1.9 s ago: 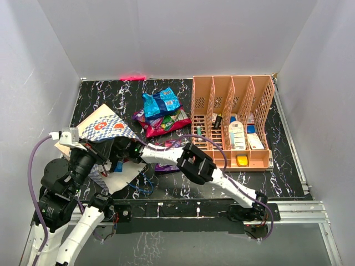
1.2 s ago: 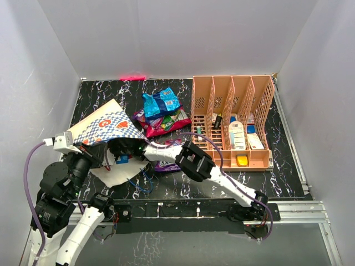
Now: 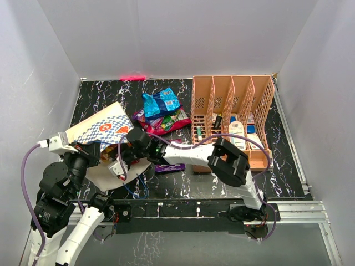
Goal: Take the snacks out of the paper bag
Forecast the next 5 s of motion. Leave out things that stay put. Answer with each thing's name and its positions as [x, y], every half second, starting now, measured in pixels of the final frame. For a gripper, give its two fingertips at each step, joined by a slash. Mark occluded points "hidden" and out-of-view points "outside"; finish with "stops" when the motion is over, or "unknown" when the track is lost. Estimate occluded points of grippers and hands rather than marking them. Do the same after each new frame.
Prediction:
orange Fox's candy bag: [110, 155] [118, 168] [151, 161] [164, 146] [165, 144] [166, 145] stops
small blue snack packet: hidden [115, 155] [115, 160] stops
robot's left gripper: [99, 140]/[99, 140] [98, 140]/[98, 140] [102, 146]/[102, 146] [102, 147]/[102, 147] [102, 147]/[102, 147] [103, 148]/[103, 148] [104, 148]/[104, 148] [105, 141]/[105, 141] [105, 137]/[105, 137] stops
robot's right gripper: [108, 155]/[107, 155] [126, 170]/[126, 169] [160, 164]/[160, 164] [166, 145]/[166, 144] [160, 151]/[160, 151] [158, 158]/[158, 158] [163, 161]/[162, 151] [151, 184]/[148, 172] [123, 180]/[120, 170] [115, 173]/[112, 163] [116, 166]/[116, 166]

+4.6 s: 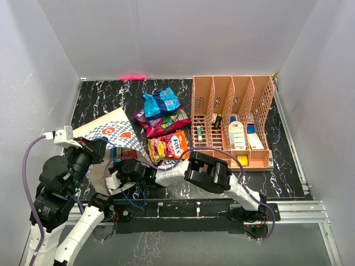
small blue snack packet: [115, 160] [116, 164] [116, 168] [116, 167] [115, 166] [115, 167] [116, 170] [123, 169] [154, 158] [172, 146] [173, 137]
robot's right gripper: [116, 169]/[114, 164] [116, 167]/[116, 167] [124, 177]/[124, 176] [123, 182]/[119, 170] [118, 183]/[114, 169] [118, 179]/[118, 173] [118, 176]/[117, 174] [126, 186]/[126, 185] [161, 181]/[161, 180] [170, 149]/[170, 148] [165, 146]/[165, 145]

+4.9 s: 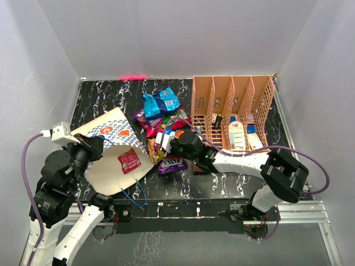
blue checkered paper bag: [112, 151] [112, 151] [112, 151] [110, 151] [106, 151] [102, 152] stops
small red snack packet: [129, 161] [129, 161] [129, 161] [127, 159] [125, 156] [122, 153] [120, 151] [119, 151] [115, 154] [115, 157] [120, 158]
robot's right gripper: [165, 145]/[165, 145] [168, 151]/[169, 148] [163, 163]/[164, 152] [129, 182]/[127, 171] [119, 174]/[124, 159] [119, 163]/[130, 149] [121, 158]/[122, 157] [123, 165]/[123, 165] [110, 166]/[116, 155] [112, 164]/[120, 153] [116, 160]/[117, 160]

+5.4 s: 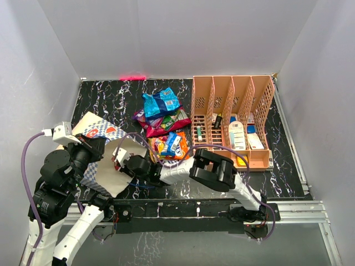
blue checkered paper bag: [101, 154] [101, 154] [114, 156] [120, 155] [103, 154] [94, 154] [92, 154] stops
small red snack packet: [123, 160] [131, 160] [157, 137] [172, 123] [171, 130] [169, 140] [169, 143] stops
robot's left gripper: [105, 136]/[105, 136] [105, 136]/[105, 136] [105, 119]/[105, 119] [84, 113]/[84, 113] [67, 135]/[67, 135] [61, 138]/[73, 130] [54, 136]/[72, 127] [53, 132]/[73, 124] [53, 128]/[74, 120] [39, 101]/[67, 96] [47, 90]/[75, 87]
robot's right gripper: [122, 164]/[122, 164] [128, 169]/[129, 169] [160, 137]/[161, 137] [179, 130]/[179, 130] [177, 132]/[177, 132] [171, 143]/[171, 143] [167, 146]/[167, 145] [164, 150]/[171, 141] [166, 119]/[185, 109] [241, 70]/[269, 67] [256, 75]/[285, 75]

